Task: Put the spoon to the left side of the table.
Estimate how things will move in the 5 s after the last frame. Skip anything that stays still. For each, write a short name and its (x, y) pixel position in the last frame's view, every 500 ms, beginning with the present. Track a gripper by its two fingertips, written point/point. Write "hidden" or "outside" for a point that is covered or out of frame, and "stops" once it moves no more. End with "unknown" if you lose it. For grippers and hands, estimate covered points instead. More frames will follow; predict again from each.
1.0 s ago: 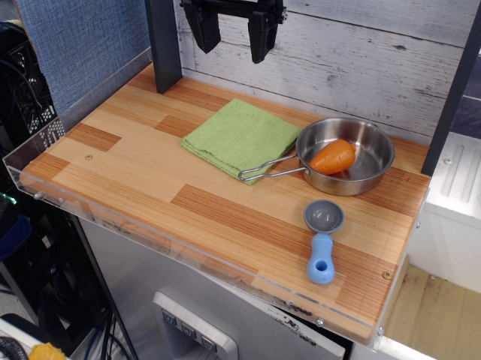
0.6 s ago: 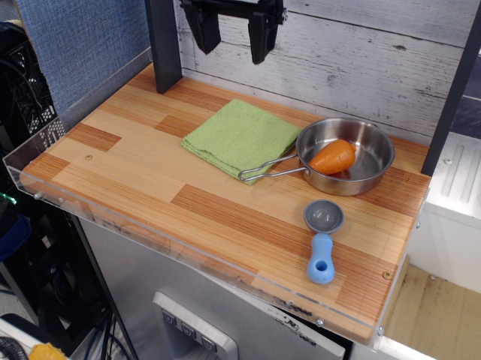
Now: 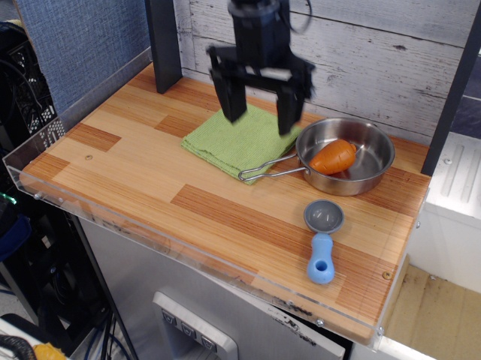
blue-handled gray spoon: (323, 240) (324, 240) (327, 239) (330, 239) (329, 213) (322, 150) (274, 86) (165, 44) (63, 86) (83, 118) (102, 126)
black robot gripper: (234, 121)/(285, 135) (253, 189)/(310, 205) (276, 213)/(326, 230) (298, 238)/(343, 255) (309, 227)/(348, 242) (305, 161)/(336, 172) (259, 97)/(283, 104) (151, 55)/(172, 62) (51, 97)/(69, 104) (70, 128)/(88, 134) (89, 137)/(106, 145)

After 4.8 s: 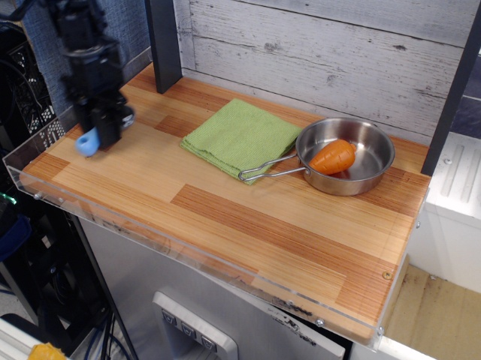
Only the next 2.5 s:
black robot gripper: (90, 139)/(107, 146) (87, 135)/(105, 142) (86, 133)/(108, 142) (88, 132)/(120, 147) (80, 90)/(119, 109) (81, 73)/(122, 90)

